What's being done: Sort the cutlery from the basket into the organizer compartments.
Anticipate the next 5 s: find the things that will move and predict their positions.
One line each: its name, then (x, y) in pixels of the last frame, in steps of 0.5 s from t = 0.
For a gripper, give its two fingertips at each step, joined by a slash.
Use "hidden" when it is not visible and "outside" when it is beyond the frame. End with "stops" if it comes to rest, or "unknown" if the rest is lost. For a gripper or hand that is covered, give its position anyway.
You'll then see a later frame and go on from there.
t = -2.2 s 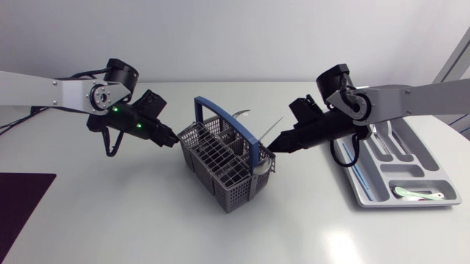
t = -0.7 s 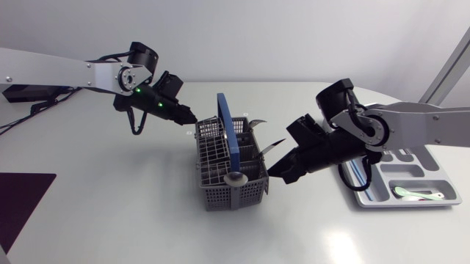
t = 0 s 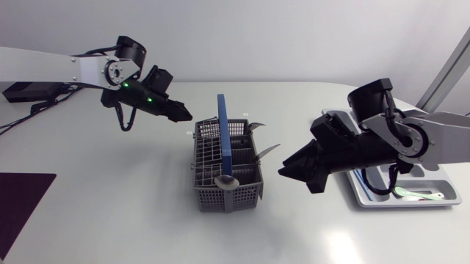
steel table knife: (254, 160) (254, 160) (254, 160) (254, 160) (253, 160) (253, 159) (287, 120) (341, 99) (397, 108) (427, 119) (436, 125)
robot's left gripper: (184, 119)/(193, 123) (172, 114)/(188, 131) (176, 119)/(193, 147) (179, 123)/(196, 154) (179, 126)/(196, 158) (185, 128)/(201, 162) (188, 128)/(204, 165) (188, 125)/(204, 165) (191, 129)/(207, 172) stops
robot's right gripper: (278, 174)/(283, 166) (272, 173)/(277, 155) (264, 169)/(267, 150) (258, 163)/(259, 153) (254, 158)/(254, 156) (255, 153)/(255, 153) (274, 118)/(274, 118) (347, 86)/(347, 86) (399, 103)/(399, 103) (427, 118)/(427, 118) (442, 115)/(442, 115)

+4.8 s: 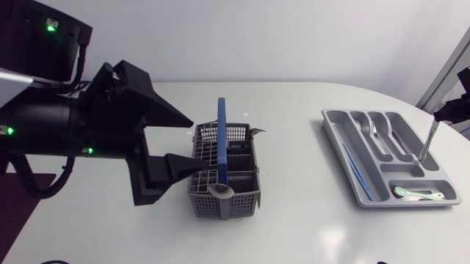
steel table knife: (436, 123) (436, 128) (424, 134) (415, 139) (411, 142) (411, 144) (411, 144) hidden hidden hidden hidden
large steel spoon: (224, 193) (224, 193) (224, 193) (224, 193) (224, 193) (224, 193) (224, 193) (224, 193) (218, 194) (210, 195) (207, 195)
robot's left gripper: (193, 131)/(209, 175) (193, 131)/(209, 175) (193, 131)/(209, 175) (192, 129)/(207, 175) (179, 125)/(196, 169) (177, 159)/(189, 205) (179, 179)/(188, 225) (172, 161)/(186, 187) (165, 148)/(181, 168) (146, 140)/(162, 167) (151, 163)/(161, 203)
robot's right gripper: (435, 118)/(435, 118) (434, 124)/(434, 124) (421, 127)/(421, 127) (406, 130)/(407, 130) (392, 125)/(403, 122) (334, 131)/(345, 117) (298, 174)/(305, 152) (270, 192)/(277, 172) (248, 206)/(255, 183) (236, 209)/(243, 178) (211, 215)/(217, 186)

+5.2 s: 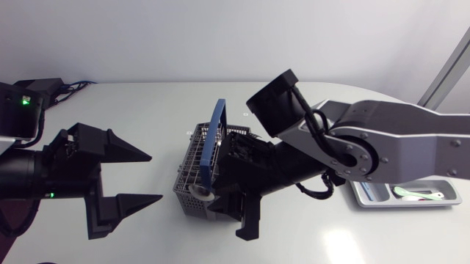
large steel spoon: (207, 195) (207, 193) (207, 180) (251, 139) (340, 78) (380, 98) (381, 120) (377, 130) (374, 134) stops
robot's left gripper: (153, 164)/(162, 206) (155, 170)/(164, 213) (157, 172)/(165, 215) (160, 175)/(168, 218) (165, 177)/(172, 221) stops
robot's right gripper: (207, 212)/(213, 189) (203, 204)/(204, 200) (198, 191)/(198, 191) (212, 144)/(212, 143) (335, 67)/(335, 67) (376, 91)/(376, 91) (375, 107)/(375, 107) (372, 114)/(372, 114) (366, 119)/(366, 119) (356, 126)/(358, 126) (340, 102)/(355, 101)

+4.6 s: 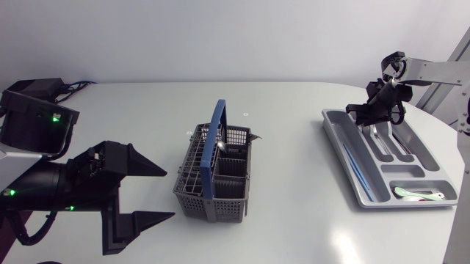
gray cutlery basket with blue handle: (216, 170) (216, 170) (216, 170) (216, 170) (217, 170) (219, 169) (224, 171) (228, 172) stops
steel fork: (245, 144) (245, 144) (245, 144) (245, 144) (247, 146) (250, 153) (252, 163) (253, 170) stops
small steel spoon: (225, 150) (225, 150) (225, 150) (225, 150) (227, 151) (232, 155) (237, 160) (242, 164) stops
robot's left gripper: (167, 180)/(174, 223) (165, 178)/(173, 220) (170, 177)/(180, 212) (176, 196)/(179, 204) (176, 197)/(178, 202) (169, 176)/(172, 181) (173, 163)/(177, 168) (154, 140)/(165, 156) (160, 145)/(172, 172) (163, 148)/(178, 182) (163, 149)/(177, 184)
robot's right gripper: (355, 126)/(363, 126) (324, 99)/(339, 96) (275, 111)/(288, 107) (253, 124)/(256, 124) (249, 133)/(249, 133) (263, 145)/(263, 145) (273, 154)/(273, 154) (294, 151)/(303, 142) (286, 182)/(297, 164) (259, 188)/(270, 167) (253, 175)/(264, 158)

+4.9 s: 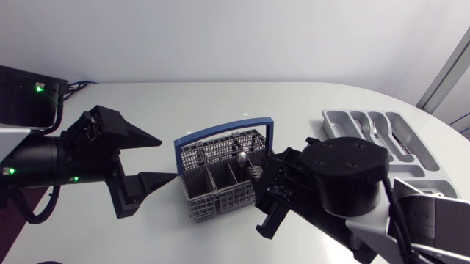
steel fork: (253, 170) (253, 170) (253, 169) (252, 166) (259, 160) (297, 140) (343, 118) (376, 109) (401, 109) (409, 119) (402, 128)
robot's left gripper: (163, 149)/(177, 184) (163, 150)/(177, 185) (163, 150)/(177, 185) (163, 150)/(178, 186) (164, 151)/(179, 187) (167, 153)/(181, 189) (169, 154)/(183, 191) (170, 155)/(184, 193) (172, 153)/(186, 192) (175, 154)/(190, 194) (178, 155)/(192, 196)
robot's right gripper: (251, 178)/(262, 160) (260, 166)/(268, 154) (254, 165)/(258, 159) (250, 160)/(252, 158) (257, 150)/(257, 150) (298, 132)/(298, 132) (343, 98)/(343, 98) (378, 96)/(378, 96) (416, 83)/(416, 83) (412, 105)/(412, 105) (398, 118)/(398, 118)

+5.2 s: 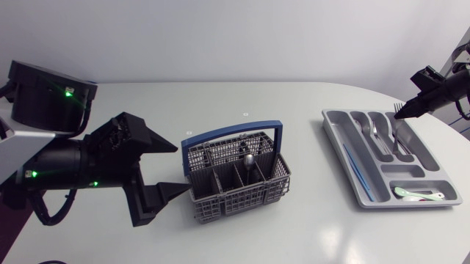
robot's left gripper: (177, 155)/(192, 195) (176, 153)/(191, 193) (176, 154)/(191, 193) (176, 154)/(191, 193) (176, 155)/(191, 194) (174, 155)/(190, 196) (173, 156)/(189, 196) (169, 154)/(185, 192) (170, 157)/(186, 190) (172, 153)/(188, 184) (172, 153)/(188, 181)
robot's right gripper: (393, 120)/(393, 120) (382, 124)/(382, 124) (382, 126)/(382, 126) (382, 127)/(383, 127) (380, 129)/(391, 126) (387, 121)/(402, 120) (380, 119)/(397, 115) (345, 135)/(361, 125) (311, 159)/(326, 143) (294, 173)/(308, 154) (286, 186)/(300, 165)

